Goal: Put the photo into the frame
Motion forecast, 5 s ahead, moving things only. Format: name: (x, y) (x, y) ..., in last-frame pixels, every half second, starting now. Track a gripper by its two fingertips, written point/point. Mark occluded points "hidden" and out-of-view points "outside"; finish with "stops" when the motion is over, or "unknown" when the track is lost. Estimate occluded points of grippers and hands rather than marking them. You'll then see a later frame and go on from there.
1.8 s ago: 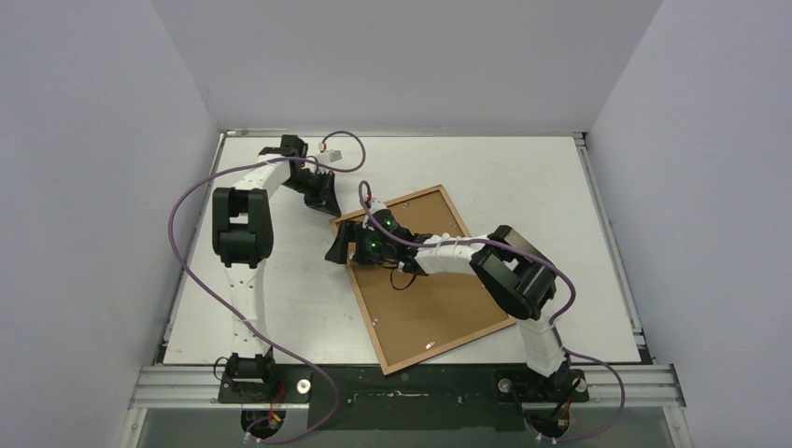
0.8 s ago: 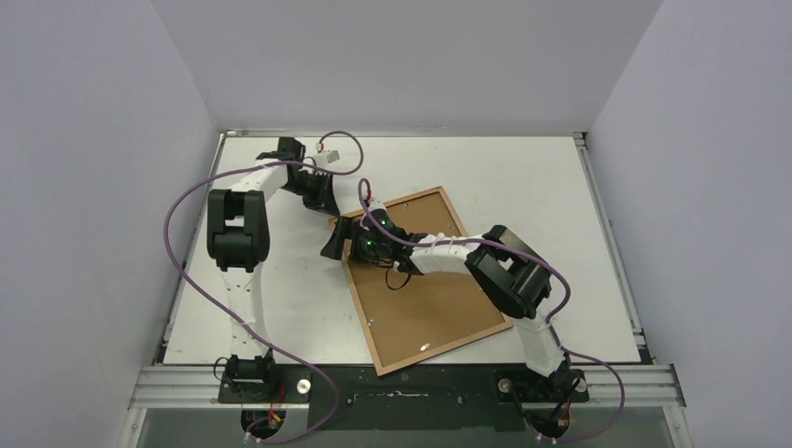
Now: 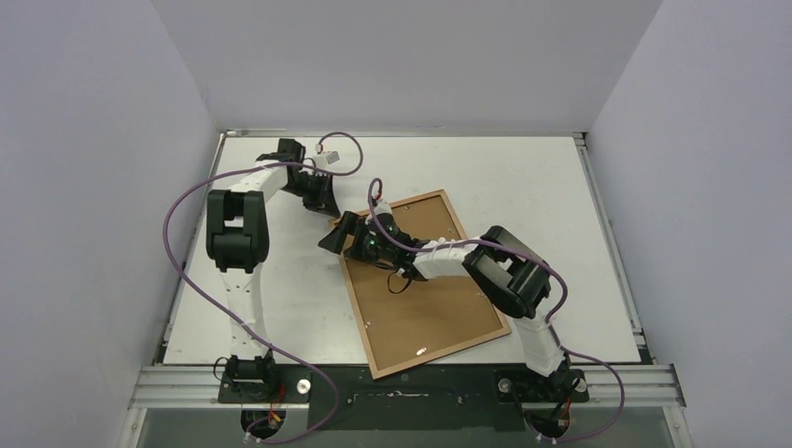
wooden picture frame: (415, 280) (418, 282) (418, 282) (418, 282) (417, 280) (408, 270) (400, 261) (398, 258) (398, 260) stops
robot's left gripper: (340, 216)/(341, 216) (337, 220)/(338, 220) (345, 200)/(352, 200) (362, 212)/(370, 213) (358, 214)/(364, 215) (338, 222)/(343, 222) (315, 248)/(321, 250) (312, 272)/(318, 273) (314, 278)/(321, 278) (313, 251)/(321, 250) (269, 204)/(299, 207)
robot's right gripper: (321, 243)/(345, 250) (371, 208)/(399, 213) (458, 294)/(493, 304) (465, 326)/(499, 341) (462, 329)/(494, 345) (465, 288)/(496, 303) (460, 256)/(490, 269) (453, 210)/(482, 223) (454, 209)/(482, 221) (452, 225)/(480, 236) (472, 221)/(502, 232)

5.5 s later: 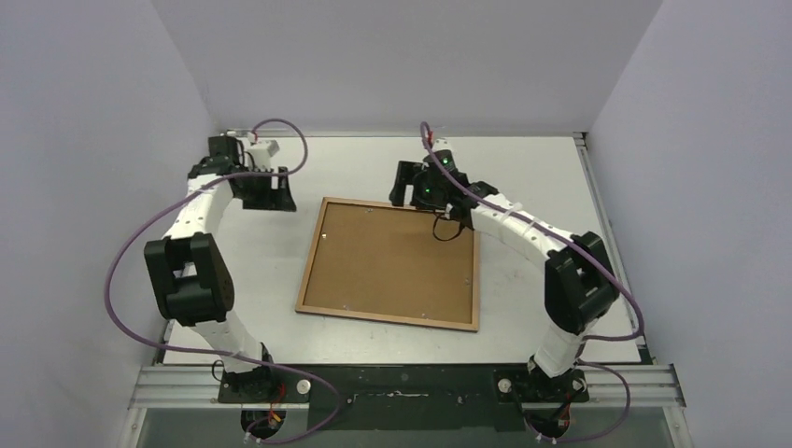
robot's left gripper: (274, 208)/(295, 208) (309, 228)/(313, 227) (313, 236)/(316, 235) (319, 233)/(320, 232) stops
robot's right gripper: (392, 196)/(423, 199) (337, 215)/(361, 209) (319, 231)/(339, 220) (316, 244)/(335, 231) (317, 243)/(337, 230) (314, 243)/(334, 230) (311, 245)/(331, 233) (311, 247)/(330, 234) (312, 248)/(330, 234) (314, 245)/(332, 232) (314, 239)/(332, 228)

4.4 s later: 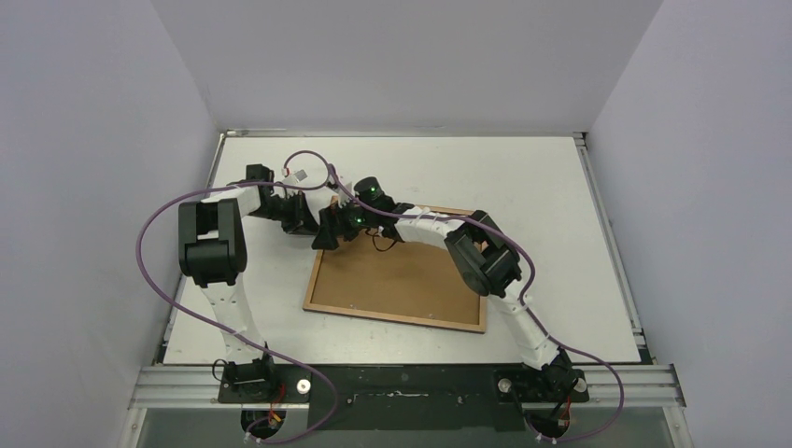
wooden picture frame: (401, 262) (401, 262) (401, 262) (401, 262) (401, 262) (401, 262) (408, 259) (417, 256) stops
robot's left gripper: (322, 233)/(323, 233) (322, 233)/(323, 233) (322, 233)/(323, 233) (322, 233)/(323, 233) (321, 234)/(322, 233) (320, 235)/(321, 234) (321, 242)/(321, 242) (337, 258)/(338, 258) (335, 255)/(341, 260) (332, 227)/(341, 229) (337, 229)/(339, 230)
robot's right gripper: (314, 245)/(331, 232) (315, 239)/(333, 228) (311, 245)/(329, 233) (311, 245)/(328, 233) (313, 240)/(330, 231) (420, 181)/(450, 186) (465, 223)/(494, 235) (458, 193)/(485, 203) (439, 178)/(466, 186) (478, 197)/(507, 211) (467, 262)/(497, 279)

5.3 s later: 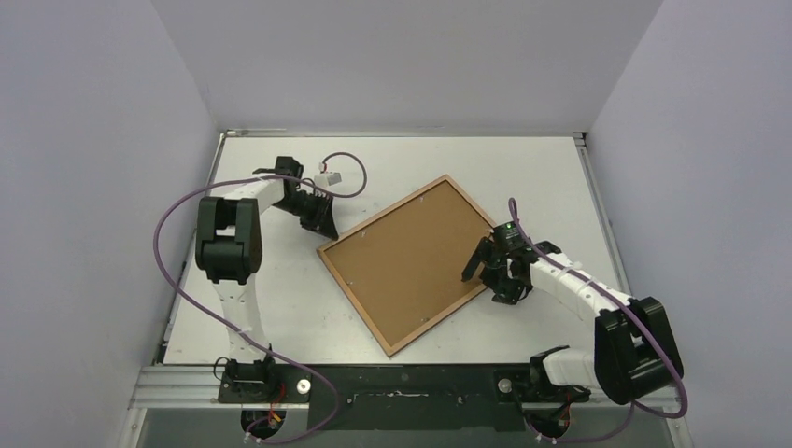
robot's left gripper: (336, 238)/(338, 238) (335, 259)/(337, 259) (333, 256)/(335, 256) (341, 249)/(343, 249) stops
robot's right gripper: (464, 280)/(493, 298) (462, 261)/(490, 277) (461, 240)/(492, 253) (382, 232)/(410, 237) (355, 233)/(380, 235) (340, 237)/(364, 238) (337, 241)/(360, 242) (334, 242)/(357, 243) (339, 243)/(363, 242) (336, 247)/(359, 247) (332, 247)/(355, 247)

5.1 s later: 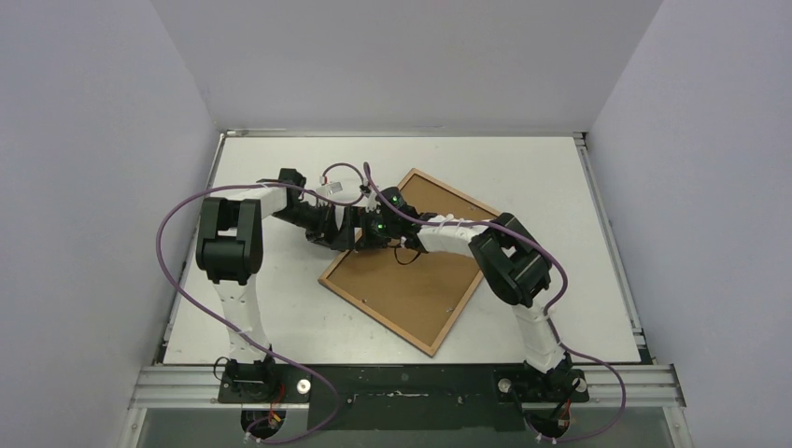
wooden picture frame: (418, 257) (418, 257) (418, 257) (419, 257) (424, 260) (427, 261) (423, 269) (417, 278) (413, 285) stops
robot's left gripper: (345, 249)/(346, 249) (345, 249)/(346, 249) (341, 222)/(350, 221) (358, 231)/(360, 231) (354, 252)/(355, 252) (356, 213)/(364, 213) (363, 221)/(371, 221) (363, 227)/(370, 227) (364, 230)/(371, 230) stops
robot's right gripper: (332, 248)/(355, 247) (336, 246)/(357, 244) (420, 208)/(448, 215) (482, 243)/(509, 261) (477, 220)/(504, 236) (459, 173)/(488, 183) (449, 181)/(476, 190) (450, 193)/(475, 205) (452, 208)/(479, 221) (392, 203)/(416, 208) (378, 207)/(402, 210)

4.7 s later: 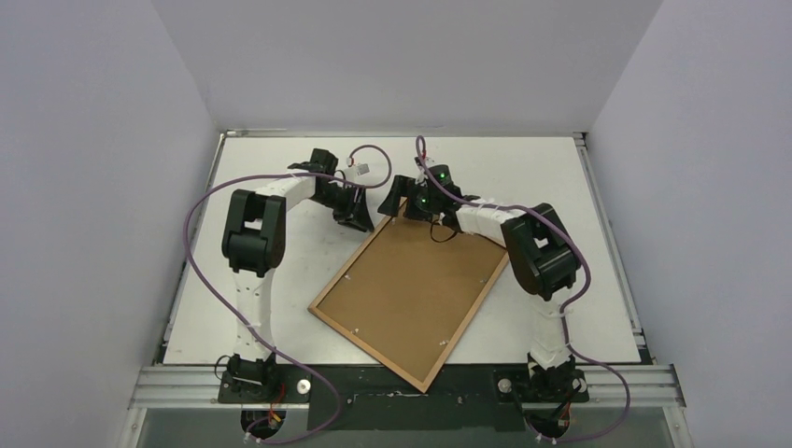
robot's right gripper: (381, 209)/(405, 212) (378, 211)/(401, 213) (375, 213)/(398, 214) (371, 216)/(394, 217) (369, 216)/(392, 217) (370, 214)/(393, 217) (374, 218)/(397, 221) (369, 223)/(392, 225) (383, 214)/(406, 217) (372, 215)/(395, 217) (368, 216)/(390, 220)

